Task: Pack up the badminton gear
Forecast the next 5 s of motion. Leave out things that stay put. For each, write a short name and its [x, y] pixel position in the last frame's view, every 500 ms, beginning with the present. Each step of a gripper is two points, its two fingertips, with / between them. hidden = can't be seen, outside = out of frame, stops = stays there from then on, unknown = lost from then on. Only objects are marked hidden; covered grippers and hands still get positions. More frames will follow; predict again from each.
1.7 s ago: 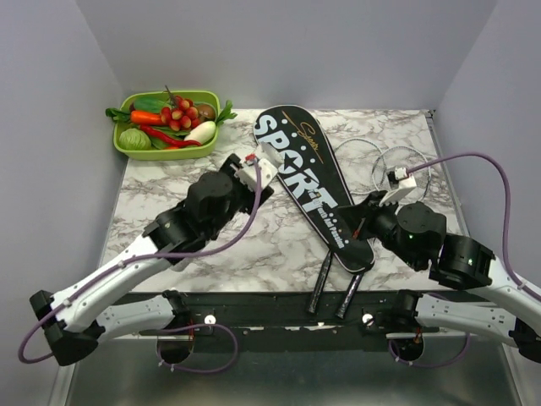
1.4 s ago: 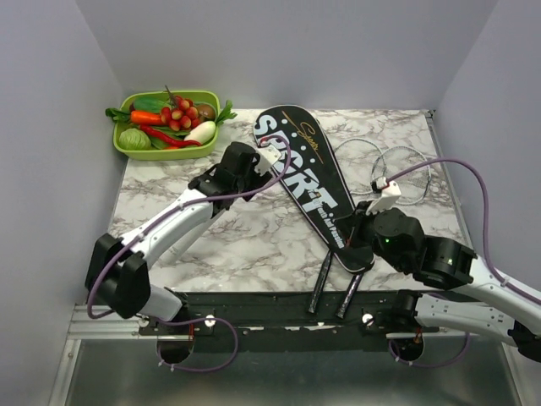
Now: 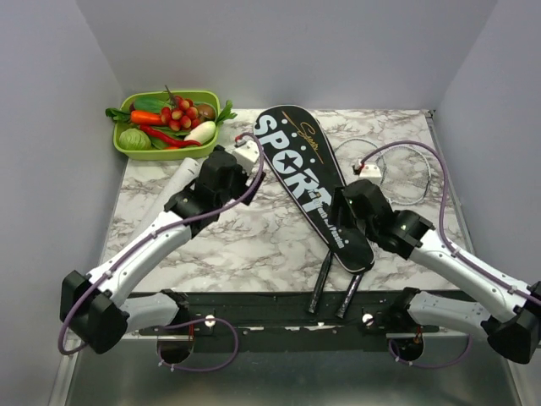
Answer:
black SPORT racket bag: [311, 181] [311, 181] [310, 181] [309, 180] [299, 184] [277, 193] stops
robot's left gripper: [224, 166]/[250, 182] [247, 203]/[271, 219] [245, 209]/[268, 226] [245, 209]/[269, 226] [244, 208]/[268, 225] [240, 207]/[265, 223] [253, 227]/[275, 246] [260, 238]/[280, 257] [264, 242]/[281, 257] [270, 247]/[276, 253] [274, 248]/[274, 248]
robot's right gripper: [329, 209]/[352, 209] [347, 200]/[368, 205] [340, 206]/[358, 211] [346, 210]/[346, 210] [329, 196]/[329, 196] [278, 220]/[294, 230] [314, 207]/[331, 216] [331, 224]/[349, 231] [334, 227]/[350, 233] stops

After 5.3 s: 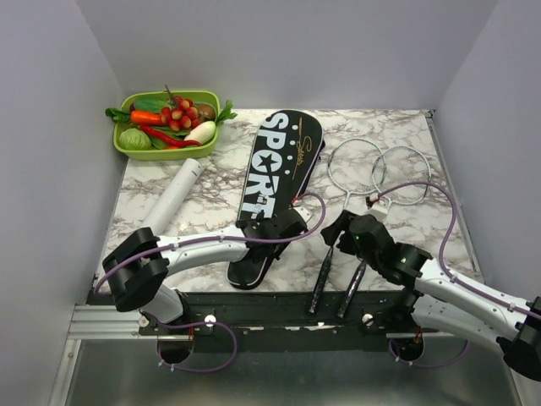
black SPORT racket bag: [276, 190] [276, 192] [275, 194] [273, 194] [274, 191] [273, 190] [275, 188] [274, 182] [273, 176] stops
robot's left gripper: [276, 244]/[276, 244] [272, 241]/[272, 241] [272, 242]/[272, 242] [264, 238]/[269, 242] [255, 235]/[280, 252] [247, 230]/[267, 240] [258, 231]/[258, 231] [252, 215]/[252, 215] [238, 205]/[238, 205] [237, 209]/[237, 209] [241, 215]/[241, 215]
robot's right gripper: [323, 230]/[340, 236] [297, 221]/[313, 227] [272, 211]/[287, 218] [274, 210]/[274, 210] [270, 198]/[270, 198] [271, 199]/[271, 199] [272, 198]/[272, 198] [286, 194]/[298, 198] [343, 198]/[359, 205] [368, 212]/[384, 221] [379, 218]/[393, 228]

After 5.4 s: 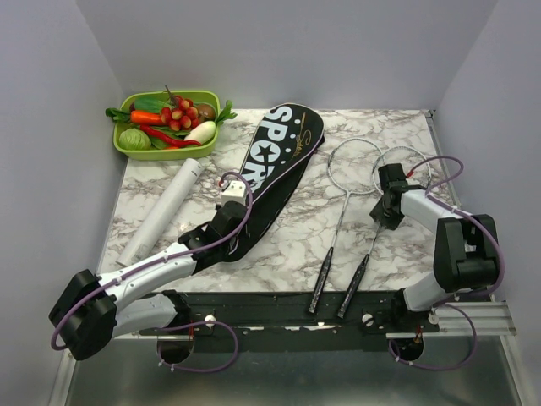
white badminton racket with black grip: [379, 228] [382, 222] [382, 212] [358, 241] [341, 253] [321, 243] [299, 211] [290, 198] stops
white badminton racket with black grip: [341, 221] [332, 214] stops
robot's left gripper: [242, 216]/[242, 216] [243, 217]/[243, 217] [247, 209]/[247, 209] [253, 190]/[253, 190] [257, 186]/[257, 186] [258, 206]/[258, 206] [262, 223]/[262, 223] [264, 237]/[264, 237] [269, 233]/[269, 233] stops
robot's right gripper: [379, 220]/[387, 226] [383, 223]/[383, 223] [383, 210]/[383, 210] [358, 237]/[358, 237] [340, 258]/[340, 258] [320, 243]/[320, 243] [294, 205]/[294, 205] [284, 193]/[293, 194] [298, 212]/[312, 212] [300, 254]/[313, 253] [297, 274]/[310, 274]

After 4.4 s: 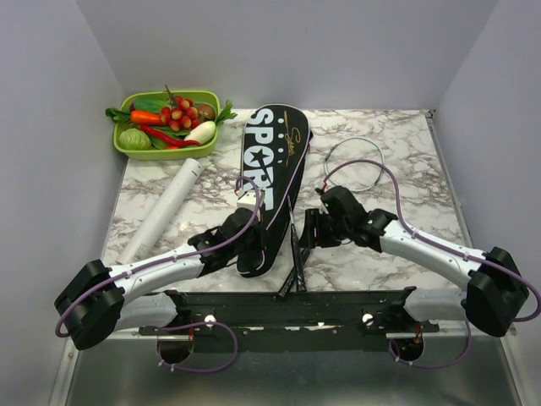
black SPORT racket bag: [271, 184] [271, 184] [271, 184] [271, 185] [271, 185] [271, 188] [268, 189] [265, 187] [267, 189] [273, 198] [275, 200]
white badminton racket with black grip: [288, 195] [288, 195] [287, 196] [287, 196] [287, 196] [281, 195] [274, 193] [270, 191] [270, 194] hidden hidden
robot's left gripper: [268, 233]/[268, 233] [269, 233]/[269, 233] [268, 234]/[268, 234] [268, 235]/[268, 235] [267, 235]/[267, 235] [274, 244]/[274, 244] [274, 244]/[274, 244] [275, 240]/[275, 240] [274, 244]/[274, 244] [280, 252]/[280, 252] [278, 254]/[278, 254]
robot's right gripper: [299, 244]/[313, 243] [300, 273]/[313, 273] [295, 276]/[307, 277] [292, 276]/[303, 278] [292, 280]/[294, 280] [283, 264]/[286, 264] [280, 257]/[283, 258] [274, 257]/[277, 257] [269, 254]/[280, 257] [293, 225]/[310, 229] [329, 208]/[346, 215]

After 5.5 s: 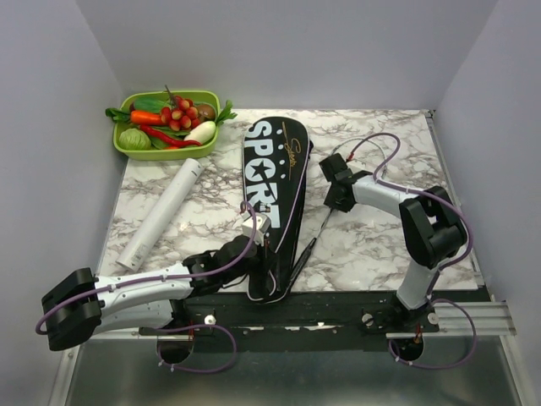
black SPORT racket bag: [276, 200] [275, 196] [275, 183] [277, 181] [277, 180] [276, 180] [276, 180] [275, 180] [273, 181] stops
white badminton racket with black grip: [330, 213] [340, 214] [353, 222] [346, 249] [332, 252] [331, 253] [326, 252] [306, 232] [289, 199] [287, 188] [286, 189]
robot's left gripper: [279, 256]/[279, 256] [279, 249]/[279, 249] [268, 224]/[268, 224] [274, 221]/[274, 221] [274, 219]/[274, 219] [273, 218]/[273, 218] [273, 218]/[273, 218] [272, 219]/[272, 219] [270, 225]/[270, 225] [270, 226]/[270, 226] [269, 229]/[269, 229]
robot's right gripper: [332, 206]/[337, 208] [344, 206]/[344, 206] [354, 217]/[354, 217] [344, 239]/[344, 239] [323, 243]/[323, 243] [326, 240]/[326, 240] [328, 240]/[328, 240] [301, 227]/[301, 227] [287, 188]/[287, 188] [282, 182]/[295, 183] [307, 219]/[321, 219]

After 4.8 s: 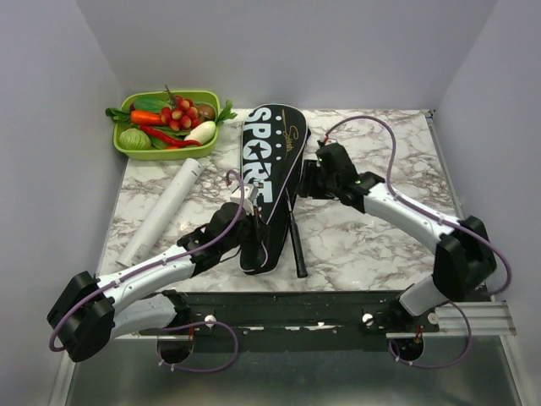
black SPORT racket bag: [270, 182] [270, 182] [270, 182] [270, 183] [268, 182] [266, 183] [257, 183] [263, 186] [274, 188] stops
white badminton racket with black grip: [287, 189] [285, 189] [284, 190] [283, 190] [272, 188] hidden hidden hidden hidden hidden hidden
robot's left gripper: [270, 227]/[270, 227] [268, 229]/[268, 229] [269, 229]/[269, 229] [268, 230]/[268, 230] [267, 232]/[267, 232] [264, 235]/[264, 235] [238, 229]/[240, 229] [256, 239]/[256, 239] [283, 234]/[288, 235] [260, 228]/[265, 229] [251, 245]/[251, 245]
robot's right gripper: [298, 191]/[312, 191] [306, 248]/[318, 248] [295, 260]/[305, 261] [293, 259]/[294, 259] [274, 243]/[274, 243] [267, 248]/[267, 248] [269, 232]/[269, 232] [279, 232]/[279, 232] [288, 235]/[291, 236] [286, 239]/[290, 240] [282, 243]/[285, 244]

